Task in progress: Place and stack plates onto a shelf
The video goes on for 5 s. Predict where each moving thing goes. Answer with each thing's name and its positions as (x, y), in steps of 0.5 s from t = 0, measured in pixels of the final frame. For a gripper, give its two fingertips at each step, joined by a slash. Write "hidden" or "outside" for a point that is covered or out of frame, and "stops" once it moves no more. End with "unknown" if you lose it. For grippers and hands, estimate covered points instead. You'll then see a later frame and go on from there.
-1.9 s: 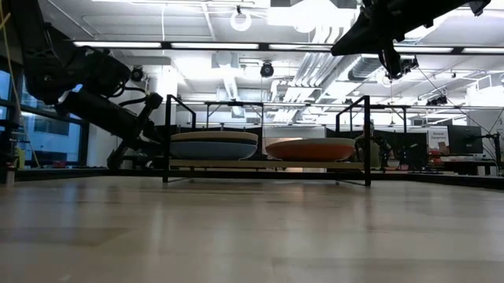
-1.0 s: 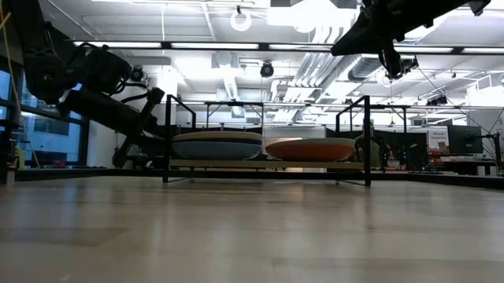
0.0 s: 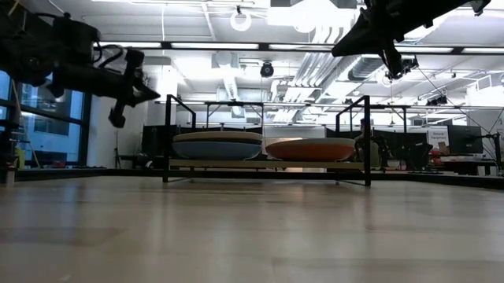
robot's left gripper: (162, 98)/(162, 98) (173, 57)/(173, 57) (175, 55)/(175, 55) (177, 54)/(177, 54) (178, 53)/(178, 53) (178, 52)/(178, 52) (199, 8)/(199, 8) outside outside outside outside
robot's right gripper: (332, 54)/(332, 54) (333, 54)/(333, 54) (333, 54)/(333, 54) (333, 54)/(333, 54) (332, 54)/(332, 54) (332, 54)/(332, 54) (332, 53)/(332, 53) (328, 39)/(328, 39) (326, 31)/(326, 31) stops

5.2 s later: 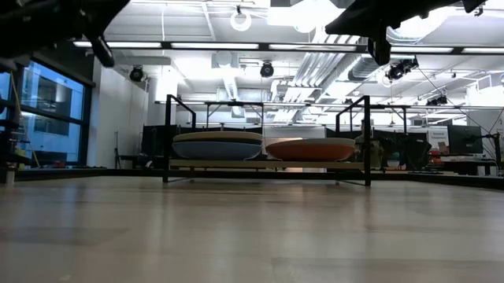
robot's left gripper: outside (132, 1)/(132, 1) (135, 9)/(135, 9) (135, 10)/(135, 10) (134, 23)/(134, 23) (125, 63)/(125, 63) stops
robot's right gripper: (326, 30)/(326, 30) (346, 29)/(346, 29) (374, 29)/(374, 29) (401, 48)/(401, 48) (400, 67)/(400, 67) stops

